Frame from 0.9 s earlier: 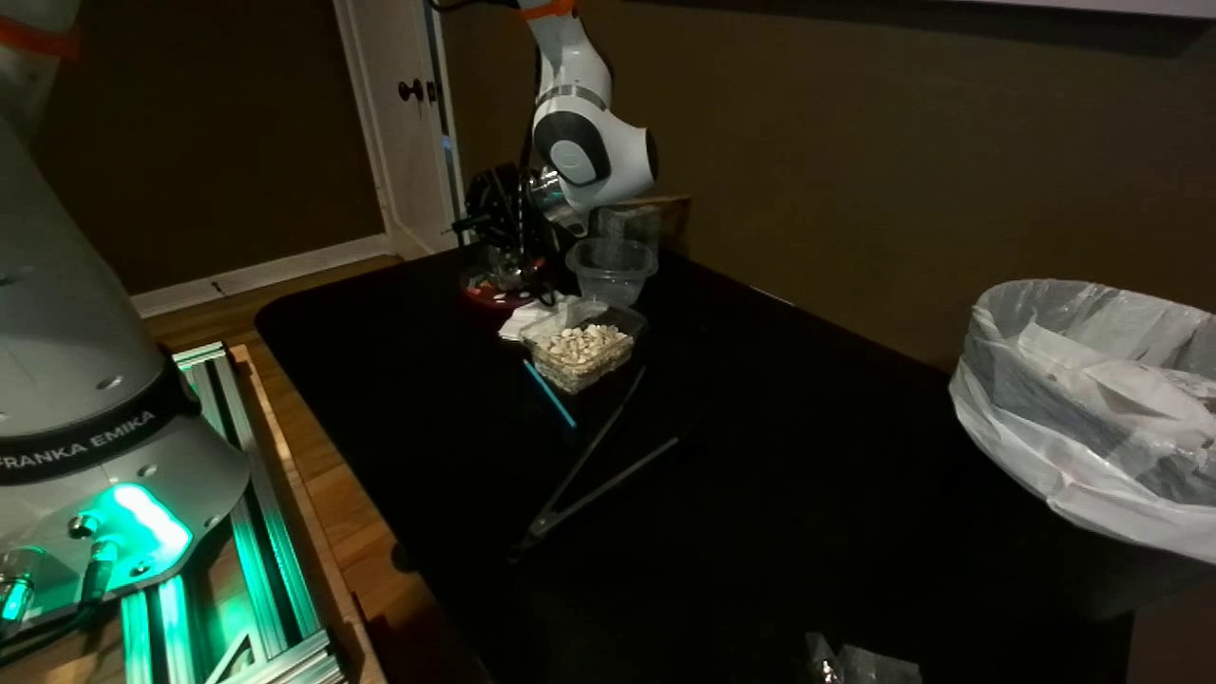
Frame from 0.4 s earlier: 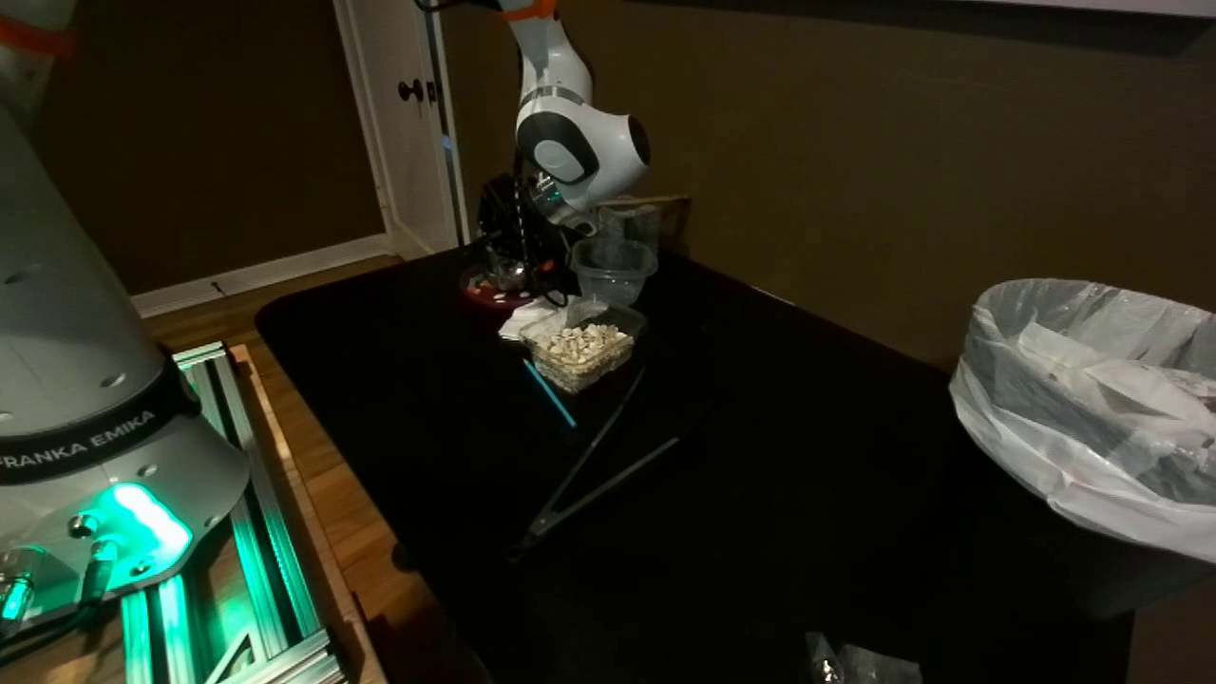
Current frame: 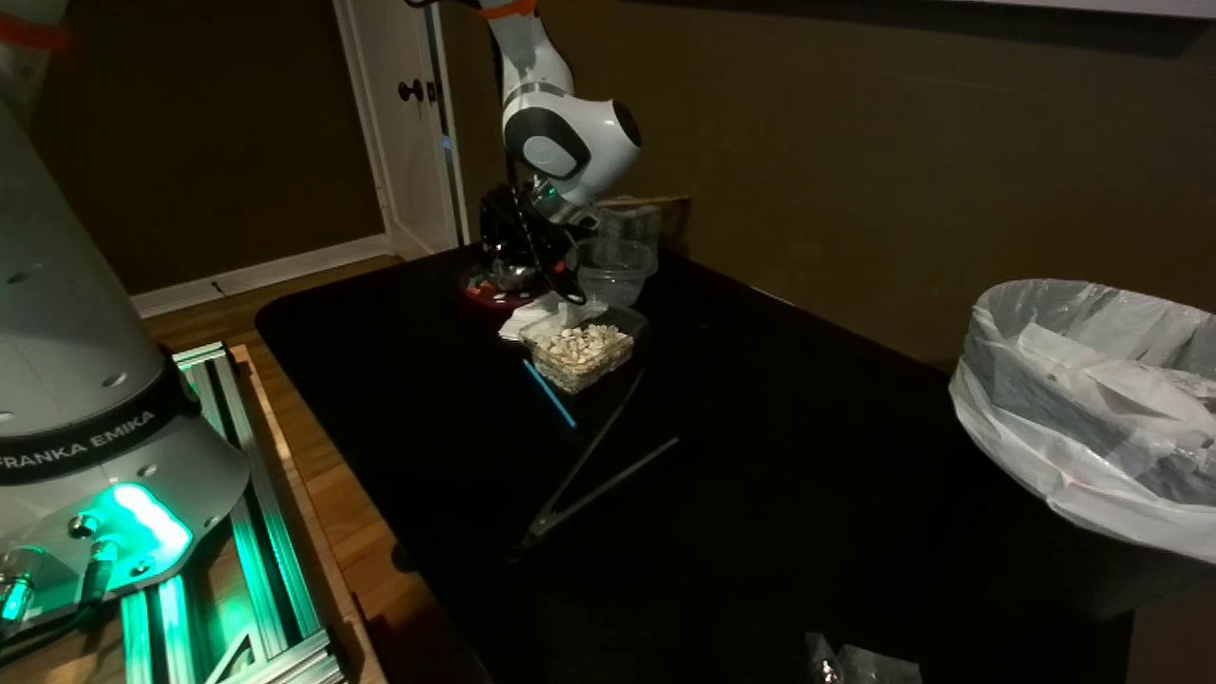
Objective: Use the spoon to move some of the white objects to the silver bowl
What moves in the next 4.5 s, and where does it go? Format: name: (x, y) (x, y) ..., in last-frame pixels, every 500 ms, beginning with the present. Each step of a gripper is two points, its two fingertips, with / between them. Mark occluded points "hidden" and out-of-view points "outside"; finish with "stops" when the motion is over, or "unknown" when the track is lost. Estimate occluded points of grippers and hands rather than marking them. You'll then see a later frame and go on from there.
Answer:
black spoon: (479, 247) (469, 251) (460, 253) (452, 254) (444, 256) (441, 250) (448, 230) (486, 242) (527, 289) (513, 323)
gripper: (486, 263)/(484, 261) (477, 262)/(476, 261) (474, 244)/(472, 243) (451, 206)/(450, 204) (474, 224)/(473, 222) (439, 246)/(438, 243) (440, 231)/(439, 228) (502, 246)/(502, 243) (532, 293)/(532, 290) (525, 334)/(525, 331)

